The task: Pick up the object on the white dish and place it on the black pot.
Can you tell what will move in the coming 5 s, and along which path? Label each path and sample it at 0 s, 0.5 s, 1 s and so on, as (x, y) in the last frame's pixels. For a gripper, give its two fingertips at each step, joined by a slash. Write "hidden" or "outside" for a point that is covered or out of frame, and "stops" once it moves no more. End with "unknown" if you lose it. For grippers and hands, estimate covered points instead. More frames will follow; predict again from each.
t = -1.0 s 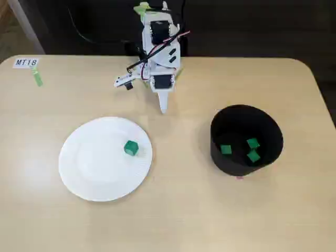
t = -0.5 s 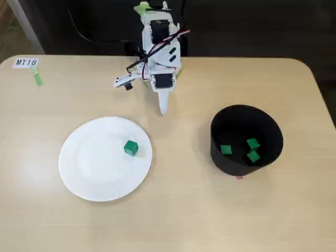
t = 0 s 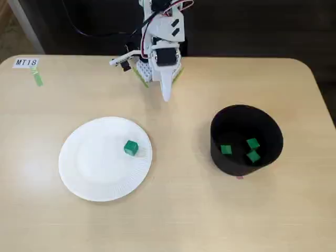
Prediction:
green cube: (131, 148) (131, 148) (131, 148) (131, 148) (131, 148) (131, 148) (131, 148) (131, 150) (141, 146) (192, 126) (230, 123)
gripper: (167, 100)/(167, 100) (164, 99)/(164, 99) (149, 113)/(149, 113) (135, 126)/(135, 126) (136, 131)/(125, 148) (133, 134)/(120, 155) (134, 140)/(122, 160) (132, 148)/(128, 154) (136, 149)/(132, 154) (199, 130)/(202, 131) (253, 122)/(260, 122)

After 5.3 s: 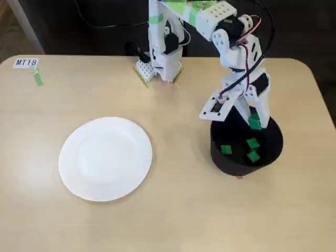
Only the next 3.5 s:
green cube: (256, 122) (250, 127) (244, 138) (239, 151) stops
gripper: (253, 126)/(261, 127) (246, 131)/(253, 133) (243, 131)/(266, 137) (249, 125)/(249, 126) (213, 103)/(213, 103) (166, 96)/(166, 96) (162, 111)/(162, 111) (162, 112)/(162, 112)

